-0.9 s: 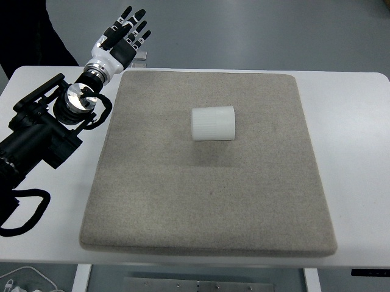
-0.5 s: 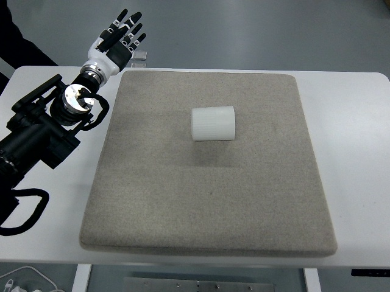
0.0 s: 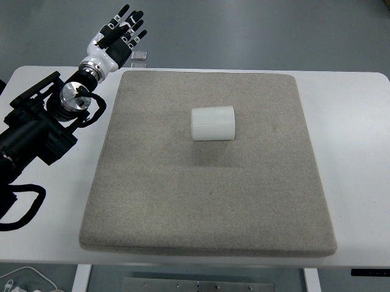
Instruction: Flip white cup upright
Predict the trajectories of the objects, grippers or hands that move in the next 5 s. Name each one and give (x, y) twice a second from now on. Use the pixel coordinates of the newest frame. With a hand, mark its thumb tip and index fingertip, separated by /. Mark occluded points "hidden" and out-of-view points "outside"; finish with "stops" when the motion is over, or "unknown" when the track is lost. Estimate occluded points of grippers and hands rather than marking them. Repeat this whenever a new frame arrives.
white cup: (213, 123) (213, 123) (213, 123) (213, 123) (213, 123) (213, 123) (213, 123) (212, 124) (213, 121) (210, 106) (202, 88)
black and white robot hand: (141, 13)/(128, 5) (182, 24)/(167, 1) (217, 58)/(219, 12) (214, 107)/(230, 65) (220, 123)/(240, 83) (222, 132)/(242, 95) (220, 137)/(241, 101) (219, 142)/(241, 108) (222, 138)/(241, 109) (219, 119)/(233, 90) (209, 97)/(218, 65)

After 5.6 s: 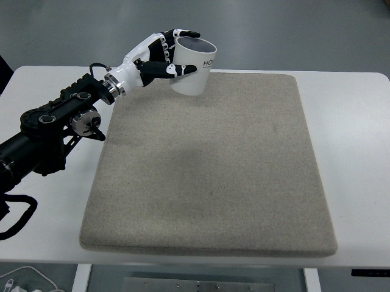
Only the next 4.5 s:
white cup: (193, 66) (183, 68) (196, 86) (199, 96) (200, 96) (199, 97) (197, 102) (195, 106) stops
black and white robot hand: (196, 69)/(199, 35) (187, 71)/(185, 37) (202, 90)/(199, 61) (205, 99)/(201, 75) (208, 99)/(203, 72) (206, 101)/(197, 61) (208, 98)/(199, 56) (210, 93)/(200, 50) (194, 48)/(177, 8) (156, 23)/(130, 0)

